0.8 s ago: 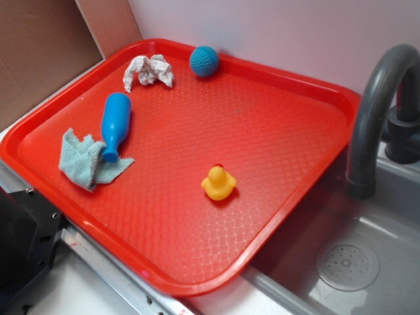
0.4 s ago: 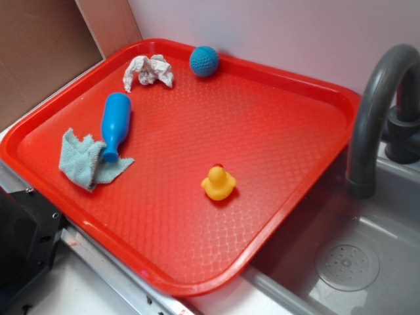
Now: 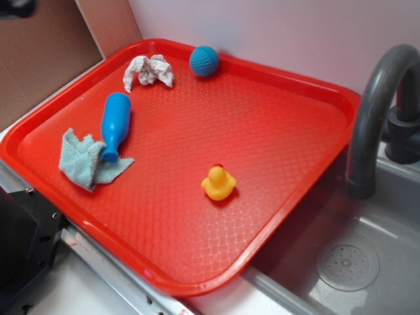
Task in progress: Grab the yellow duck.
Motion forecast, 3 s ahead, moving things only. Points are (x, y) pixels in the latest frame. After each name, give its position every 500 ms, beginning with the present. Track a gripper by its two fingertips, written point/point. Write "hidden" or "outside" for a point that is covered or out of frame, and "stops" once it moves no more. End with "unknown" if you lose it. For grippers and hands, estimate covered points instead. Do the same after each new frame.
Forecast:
yellow rubber duck: (219, 183) (219, 183) (219, 183) (214, 184) (204, 178) (194, 170) (188, 165)
robot's right gripper: outside/(27, 23) (80, 66)/(137, 64) (144, 119)/(201, 124) (180, 168)/(234, 182) (195, 187)/(246, 201) (203, 192)/(239, 202) (135, 121)/(172, 119)

